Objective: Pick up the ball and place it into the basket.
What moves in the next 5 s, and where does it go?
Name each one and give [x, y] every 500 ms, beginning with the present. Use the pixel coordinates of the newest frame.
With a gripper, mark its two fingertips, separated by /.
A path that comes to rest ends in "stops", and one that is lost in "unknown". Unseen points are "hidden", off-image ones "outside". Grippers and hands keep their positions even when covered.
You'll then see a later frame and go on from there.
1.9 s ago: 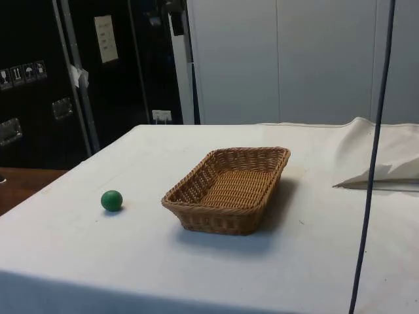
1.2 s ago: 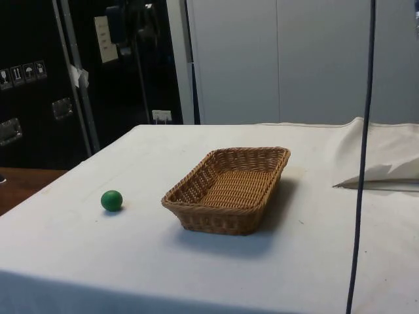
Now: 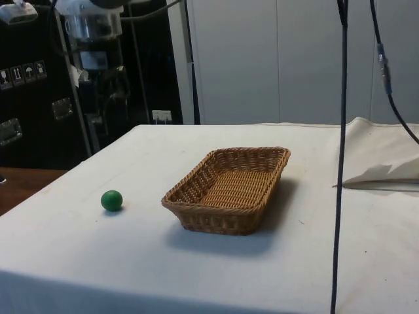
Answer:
green ball: [112, 201] [112, 201] [112, 201] [112, 201] [112, 201] [112, 201] [112, 201] [112, 201] [111, 198] [107, 187] [102, 166]
black robot gripper: [100, 133]/[120, 120] [90, 150]/[111, 135] [83, 165]/[101, 149] [91, 190]/[107, 172] [99, 205]/[114, 186] [104, 215]/[118, 195] [105, 215]/[119, 195] [105, 215]/[119, 196] [107, 213]/[116, 199] [104, 201]/[112, 187] [99, 180]/[107, 168]

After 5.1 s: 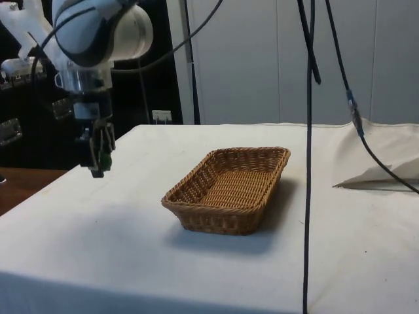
green ball: [101, 161] [107, 136] [117, 126] [132, 123] [146, 122] [161, 128] [178, 137] [196, 151] [209, 168] [214, 184] [211, 203]
black robot gripper: [98, 175]/[106, 164] [101, 150]/[111, 141] [113, 141]/[122, 133] [129, 139]/[137, 131] [143, 138]/[151, 130] [157, 143]/[165, 136] [175, 152]/[183, 144] [193, 167]/[200, 157] [205, 184]/[212, 173] [210, 200]/[217, 188] [207, 209]/[221, 192]

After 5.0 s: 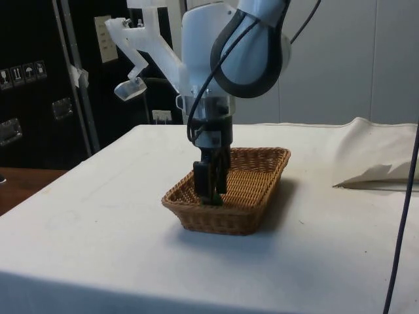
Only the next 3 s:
black robot gripper: [207, 209]/[221, 192] [204, 203]/[219, 184] [203, 179]/[217, 162] [187, 153]/[202, 139] [172, 125]/[189, 115] [169, 101]/[185, 93] [172, 91]/[189, 83]

